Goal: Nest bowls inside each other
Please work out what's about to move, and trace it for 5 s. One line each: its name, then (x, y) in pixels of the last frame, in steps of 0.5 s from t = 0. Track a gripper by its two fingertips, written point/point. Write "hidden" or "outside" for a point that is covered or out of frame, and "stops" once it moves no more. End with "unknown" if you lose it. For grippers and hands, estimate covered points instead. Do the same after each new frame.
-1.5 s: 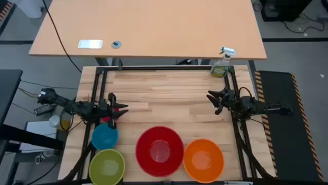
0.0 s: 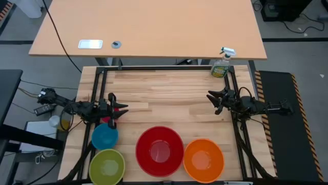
orange bowl: (204, 160) (204, 160) (204, 160) (204, 160) (204, 160) (204, 160) (204, 160) (204, 160) (204, 161) (204, 159) (204, 151)
robot's right gripper: (207, 95)/(208, 91) (207, 95)/(208, 91) (207, 95)/(208, 91) (212, 88)/(213, 85) (207, 90)/(209, 87) (197, 116)/(198, 112) (205, 139)/(208, 132) (205, 145)/(209, 136) (207, 144)/(209, 140) (210, 142)/(210, 142) (215, 134)/(215, 134)

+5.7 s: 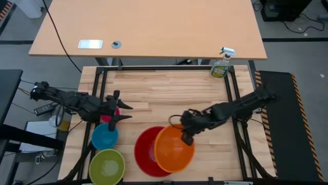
orange bowl: (174, 149) (159, 151) (160, 147) stops
green bowl: (107, 168) (107, 168) (107, 168) (107, 168) (107, 168) (107, 168) (107, 169) (108, 170) (115, 170) (136, 158) (151, 150)
robot's left gripper: (133, 109)/(132, 116) (127, 114)/(126, 122) (126, 121)/(124, 128) (122, 134)/(118, 140) (124, 138)/(120, 144) (122, 149)/(118, 155) (121, 150)/(118, 154) (119, 155)/(119, 155) (125, 153)/(125, 153) (145, 141)/(145, 141) (160, 126)/(160, 127)
robot's right gripper: (182, 132)/(182, 132) (166, 132)/(166, 132) (169, 132)/(169, 131) (169, 133)/(172, 129) (178, 125)/(180, 119) (182, 125)/(185, 120) (182, 126)/(185, 121) (183, 129)/(186, 124) (185, 132)/(187, 127) (196, 131)/(198, 127) (201, 130)/(203, 126)

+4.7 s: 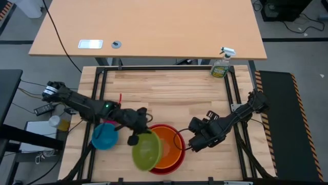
green bowl: (147, 151) (153, 149) (159, 148) stops
blue bowl: (105, 137) (105, 137) (105, 137) (105, 137) (105, 137) (105, 137) (105, 137) (105, 137) (105, 137) (116, 143) (128, 150)
robot's left gripper: (152, 132)/(151, 132) (164, 122)/(164, 122) (163, 130)/(163, 131) (164, 128)/(162, 135) (152, 122)/(149, 129) (121, 123)/(118, 129) (119, 127)/(114, 131) (119, 128)/(115, 133) (119, 128)/(114, 132) (119, 134)/(119, 134) (127, 139)/(127, 139)

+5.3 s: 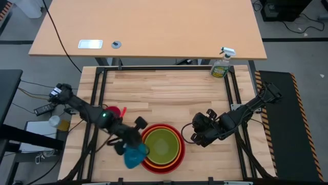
blue bowl: (135, 154) (147, 151) (159, 147) (164, 145) stops
robot's left gripper: (142, 140)/(142, 140) (167, 131)/(167, 132) (165, 132)/(165, 133) (165, 128)/(162, 135) (150, 124)/(148, 129) (132, 117)/(132, 122) (123, 119)/(122, 124) (116, 116)/(116, 121) (118, 118)/(119, 125) (116, 117)/(118, 124) (116, 115)/(118, 121)
robot's right gripper: (193, 127)/(196, 124) (198, 128)/(200, 125) (199, 129)/(201, 126) (198, 129)/(201, 125) (195, 130)/(197, 126) (177, 140)/(178, 136) (179, 141)/(180, 137) (179, 140)/(181, 136) (179, 139)/(180, 135) (178, 138)/(180, 134) (176, 137)/(177, 133)

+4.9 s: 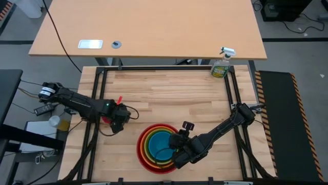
small pink bowl: (111, 115) (110, 112) (118, 110) (137, 109) (151, 147) (155, 147) (160, 147) (162, 148) (162, 148) (162, 148) (163, 144)
robot's left gripper: (116, 115)/(118, 121) (114, 116)/(115, 122) (119, 119)/(119, 119) (135, 117)/(135, 117) (145, 151)/(144, 151) (155, 152)/(155, 152) (158, 149)/(154, 151) (156, 150)/(149, 157) (162, 151)/(156, 159) (164, 148)/(159, 156) (164, 146)/(159, 154)
robot's right gripper: (176, 137)/(177, 133) (176, 137)/(177, 133) (176, 137)/(177, 134) (181, 138)/(182, 134) (187, 133)/(189, 129) (189, 131)/(190, 127) (188, 131)/(190, 128) stops

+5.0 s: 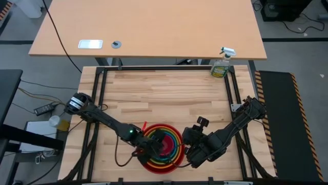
robot's left gripper: (164, 146)/(159, 154) (158, 150)/(152, 156) (151, 138)/(149, 143) (144, 116)/(143, 123) (134, 102)/(135, 108) (133, 95)/(133, 99) (134, 102)/(134, 104) (134, 108)/(134, 108) (129, 112)/(129, 112) (126, 122)/(126, 122) (126, 128)/(126, 128)
robot's right gripper: (186, 133)/(188, 129) (188, 132)/(190, 128) (189, 127)/(191, 124) (198, 114)/(199, 111) (206, 104)/(207, 102) (207, 97)/(207, 96) (206, 94)/(206, 93) (207, 89)/(207, 89) stops

